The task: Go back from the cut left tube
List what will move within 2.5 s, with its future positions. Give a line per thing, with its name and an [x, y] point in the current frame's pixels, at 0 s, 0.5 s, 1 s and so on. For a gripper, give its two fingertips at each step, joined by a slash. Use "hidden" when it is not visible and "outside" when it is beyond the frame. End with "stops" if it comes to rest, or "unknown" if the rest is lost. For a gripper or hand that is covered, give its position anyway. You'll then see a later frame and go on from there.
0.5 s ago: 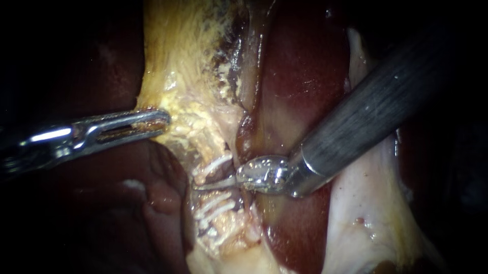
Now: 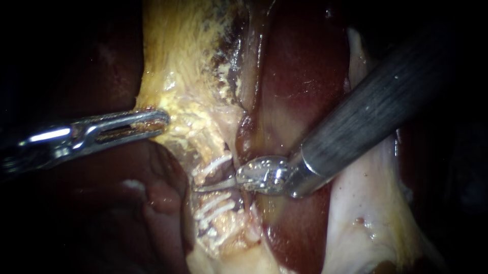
yellow gallbladder with clipped duct: [194, 82] [194, 82] [193, 81] [202, 81] [212, 80] [221, 80]
left gripper: [168, 116]/[165, 128] [168, 116]/[165, 128] [167, 114]/[165, 126] [180, 111]/[178, 123] [194, 108]/[192, 119] [207, 105]/[206, 116]
right gripper: [196, 188]/[193, 190] [204, 178]/[196, 203] [217, 187]/[231, 222] [238, 169]/[250, 206] [259, 151]/[268, 190] [280, 132]/[287, 174]

